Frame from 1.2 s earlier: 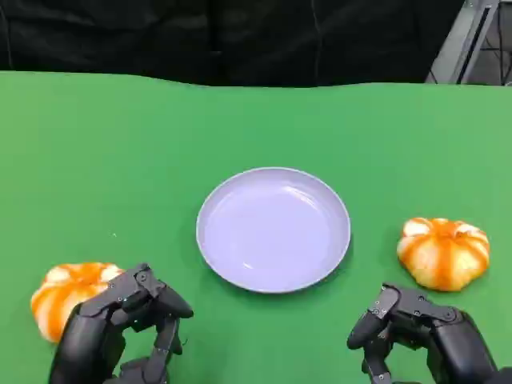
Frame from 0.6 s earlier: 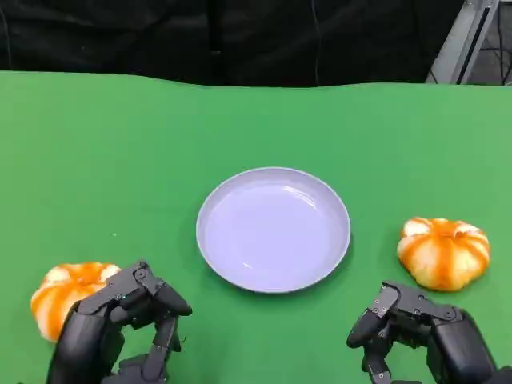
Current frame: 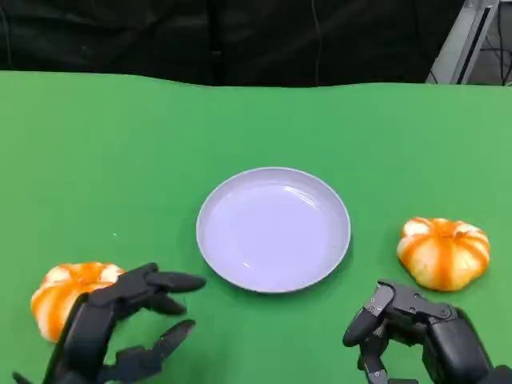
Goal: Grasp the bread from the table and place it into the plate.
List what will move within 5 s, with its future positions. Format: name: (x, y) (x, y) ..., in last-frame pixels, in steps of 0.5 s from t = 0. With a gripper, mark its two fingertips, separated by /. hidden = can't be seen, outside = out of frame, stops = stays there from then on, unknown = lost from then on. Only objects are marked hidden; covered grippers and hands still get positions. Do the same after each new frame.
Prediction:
orange striped bread bun: (79, 302) (79, 302) (79, 302) (81, 297) (96, 282) (121, 262) (156, 244) (206, 229) (256, 214) (263, 234) (265, 238)
left gripper: (193, 323)/(203, 282) (186, 334)/(180, 236) (157, 326)/(159, 228) (123, 321)/(121, 244) (124, 306)/(121, 250) (153, 280)/(151, 236) (184, 261)/(191, 219) (217, 254)/(246, 196) (250, 247)/(300, 174) (226, 256)/(280, 172) (207, 273)/(253, 210)
right gripper: (368, 341)/(346, 343) (367, 341)/(345, 343) (368, 342)/(344, 344) (367, 344)/(344, 346) (365, 344)/(341, 346) (363, 344)/(339, 346) (361, 345)/(336, 347) (360, 346)/(334, 348) (358, 347)/(333, 350) (360, 347)/(334, 350) (365, 347)/(339, 350)

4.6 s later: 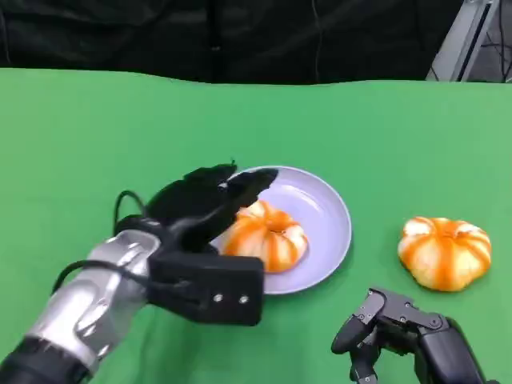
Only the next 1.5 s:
left gripper: (222, 258)/(276, 171) (203, 276)/(247, 219) (184, 295)/(218, 267) (169, 310)/(194, 306)
right gripper: (360, 347)/(334, 350) (366, 347)/(340, 350) (371, 347)/(346, 350) (376, 347)/(350, 350)

